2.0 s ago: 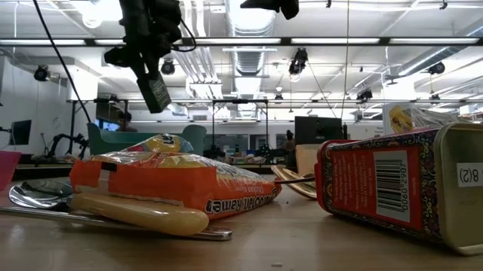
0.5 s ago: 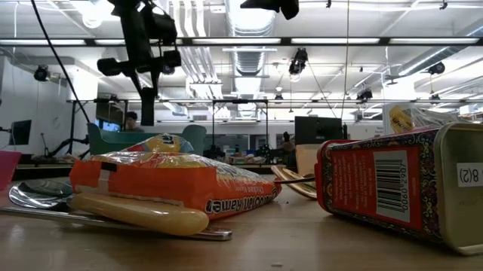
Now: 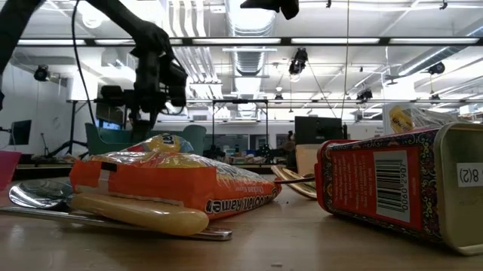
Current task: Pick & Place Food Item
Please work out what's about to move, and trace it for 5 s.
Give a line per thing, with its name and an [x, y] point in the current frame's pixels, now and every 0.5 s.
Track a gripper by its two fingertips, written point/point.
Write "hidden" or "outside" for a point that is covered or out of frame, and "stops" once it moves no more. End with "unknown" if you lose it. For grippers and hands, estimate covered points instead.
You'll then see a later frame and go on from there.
teal plastic bin: [145, 148] [144, 148] [137, 146] stops
robot's left gripper: [137, 126]/[147, 126] [133, 130]/[143, 130] [114, 141]/[126, 142] [110, 142]/[122, 143] [110, 142]/[123, 142] [111, 140]/[128, 140] [106, 140]/[134, 139] [111, 122]/[138, 119] [146, 82]/[163, 66] [158, 46]/[150, 19] [150, 43]/[137, 14]

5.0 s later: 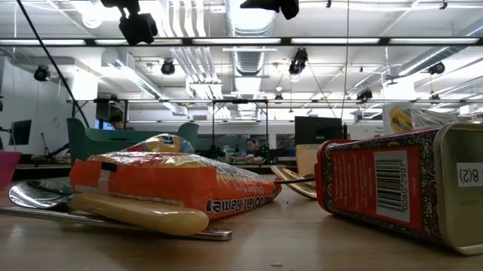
blue and yellow snack bag: [154, 157] [154, 157] [154, 157] [154, 157] [154, 157] [151, 157] [136, 159] [113, 163] [128, 116] [181, 63] [215, 33]
robot's left gripper: [150, 43]/[137, 14] [151, 37]/[144, 4] [147, 34]/outside [154, 75]/[152, 48] [170, 128]/[178, 119] [173, 150]/[182, 148] [156, 173]/[160, 171] [156, 171]/[156, 171] [170, 118]/[170, 118] [206, 37]/[206, 37] [227, 21]/[227, 21]
robot's right gripper: outside/[240, 5] outside/[236, 6] outside outside outside/[302, 1] outside outside outside outside/[304, 0] outside/[291, 3] outside/[278, 1]

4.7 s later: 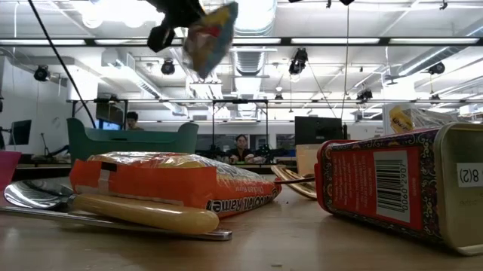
blue and yellow snack bag: [211, 40] [219, 29] [227, 18] [231, 13] [232, 13] [233, 13] [233, 13] [288, 20] [342, 27] [397, 34] [421, 77]
robot's left gripper: [217, 33]/[217, 33] [230, 16]/[230, 16] [233, 7]/[233, 7] [234, 2]/[234, 2] outside outside outside [231, 10]/outside [217, 12]/outside [203, 21]/outside [201, 24]/outside
robot's right gripper: outside/[288, 1] outside outside/[255, 2] outside outside outside outside outside outside outside [426, 33]/[426, 33]

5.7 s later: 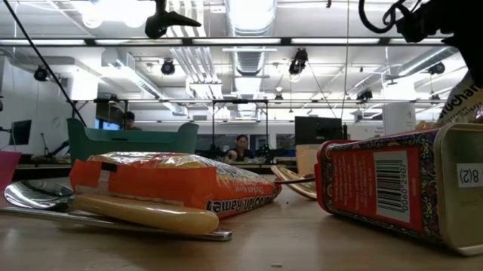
gold spoon: [320, 188] [320, 188] [320, 188] [320, 188] [320, 188] [320, 188] [320, 188] [320, 188] [321, 189] [322, 176] [323, 163]
robot's left gripper: [201, 25]/outside [201, 26]/outside [200, 27]/outside [199, 29]/outside [197, 31]/outside [174, 49]/[187, 19] [147, 50]/[159, 22] [134, 59]/[144, 30] stops
robot's right gripper: outside [474, 116]/[474, 116] outside outside [430, 67]/[440, 76] [342, 62]/[352, 76] [340, 95]/[348, 109] [335, 159]/[339, 163] [342, 201]/[343, 196] [341, 199]/[341, 199] [338, 164]/[338, 164]

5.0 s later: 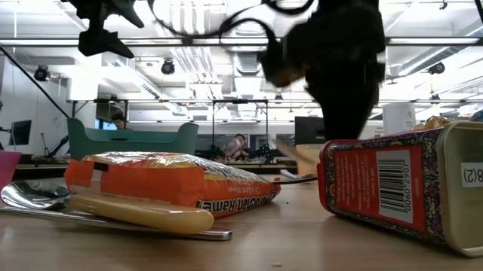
gold spoon: [323, 163] [322, 124] [321, 84] [331, 110] [341, 138] hidden hidden hidden hidden hidden hidden
robot's left gripper: [133, 58]/[142, 29] [133, 58]/[142, 29] [133, 58]/[141, 29] [132, 61]/[140, 33] [133, 71]/[143, 44] [163, 27]/outside [162, 28]/outside [161, 28]/outside [158, 30]/outside [152, 37]/outside [146, 49]/[147, 10]
robot's right gripper: [338, 164]/[338, 164] [315, 84]/[316, 84] [310, 85]/[311, 86] [327, 112]/[327, 112] [346, 143]/[346, 142] [354, 161]/[354, 161] [359, 168]/[359, 168] [362, 177]/[362, 177] [350, 169]/[350, 169] [344, 164]/[345, 166] [342, 140]/[348, 144]

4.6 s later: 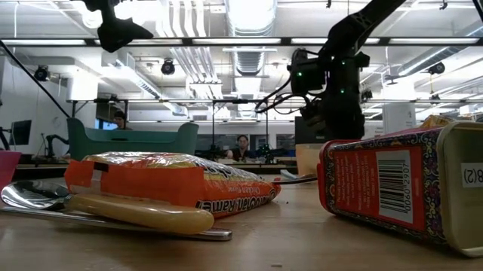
dark metal fork: [266, 183] [266, 183] [266, 183] [266, 183] [266, 183] [266, 183] [260, 185] [266, 152] [291, 90] hidden hidden
robot's left gripper: [152, 38]/outside [139, 61]/[142, 24] [133, 87]/[128, 57] [126, 91]/[126, 58] [90, 96]/[80, 64] [89, 92]/[78, 59] [89, 92]/[78, 59] [89, 92]/[79, 60] [92, 93]/[83, 62] stops
robot's right gripper: [343, 163]/[346, 166] [338, 129]/[346, 135] [296, 60]/[310, 76] [241, 54]/[259, 77] [227, 132]/[245, 144] [223, 184]/[241, 186] [235, 191]/[236, 192] [244, 152]/[244, 152] [287, 87]/[288, 87] [334, 124]/[334, 124] [343, 163]/[343, 163]

